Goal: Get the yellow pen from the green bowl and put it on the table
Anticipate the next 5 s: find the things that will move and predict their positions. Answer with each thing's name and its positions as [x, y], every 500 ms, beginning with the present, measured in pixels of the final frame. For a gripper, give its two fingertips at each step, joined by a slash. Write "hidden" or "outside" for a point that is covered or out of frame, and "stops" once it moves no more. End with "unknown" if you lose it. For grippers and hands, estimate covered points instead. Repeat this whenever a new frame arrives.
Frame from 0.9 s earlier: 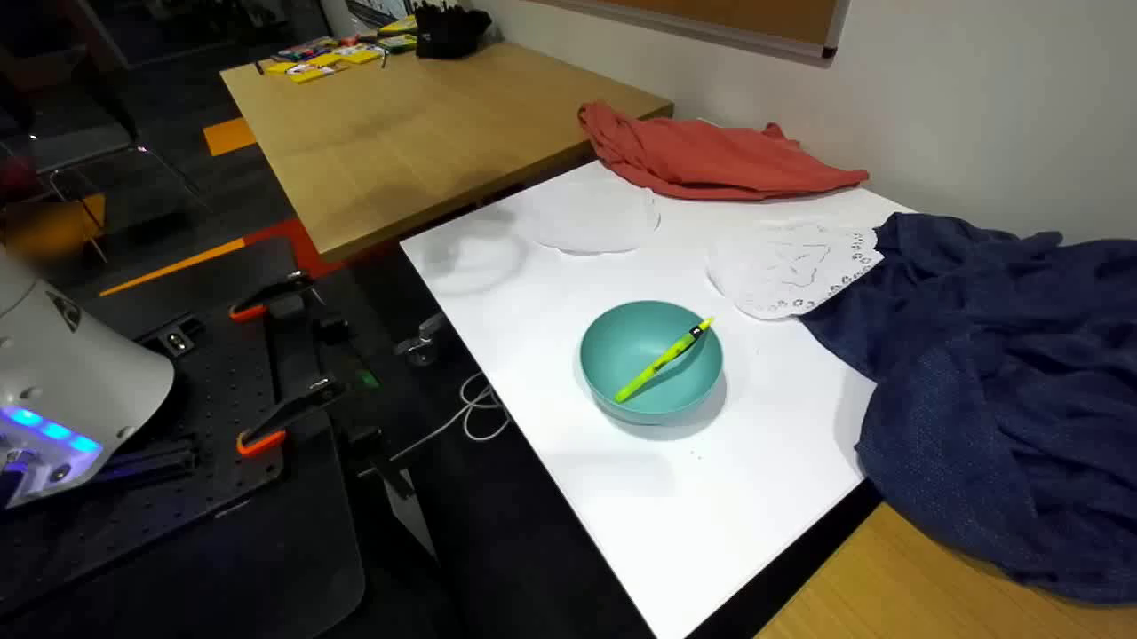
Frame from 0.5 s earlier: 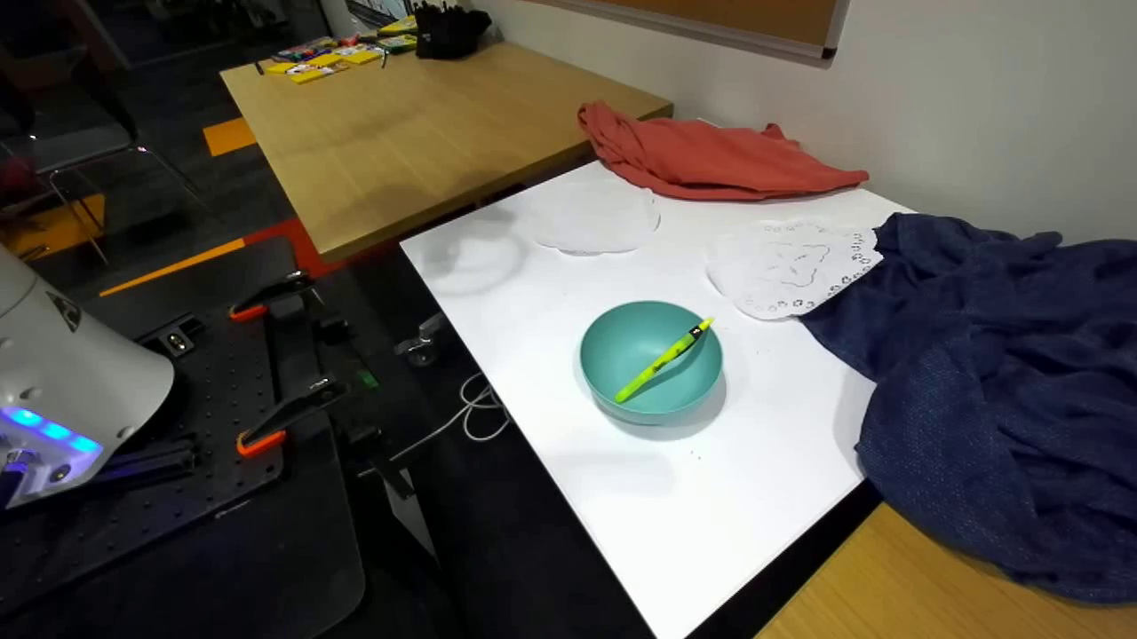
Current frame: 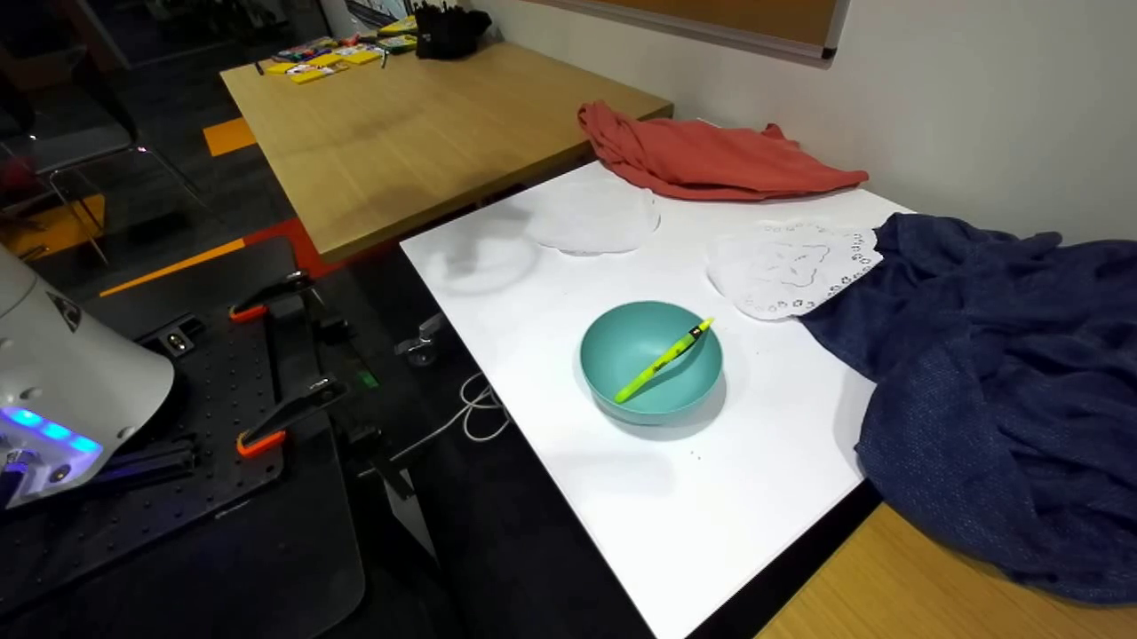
gripper: outside outside [461, 15]/[461, 11] [485, 87]/[484, 77] [503, 81]/[504, 75] [568, 138]/[565, 122] [612, 242]/[600, 211] [648, 297]/[620, 260] [676, 341]/[641, 299] [677, 373]/[644, 329] [681, 374]/[652, 336]

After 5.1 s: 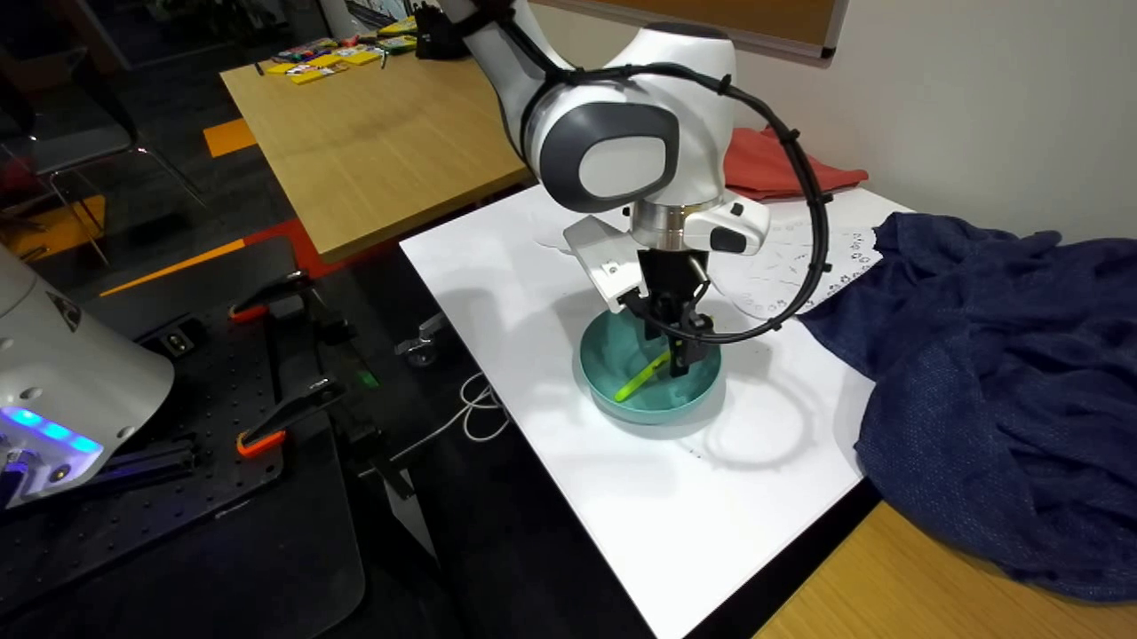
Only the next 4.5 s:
yellow pen: [664, 360] [670, 349] [676, 338] [678, 317] [664, 258] [651, 200] [644, 182] [646, 224] [647, 265] [648, 288]
gripper: [679, 372]/[654, 338] [673, 363]/[666, 354] [679, 361]/[674, 353] [698, 318]/[692, 312] [697, 213]/[690, 209] [665, 170]/[660, 168] [660, 177]/[655, 174] [665, 227]/[660, 224] [656, 254]/[650, 250] [668, 254]/[646, 239]

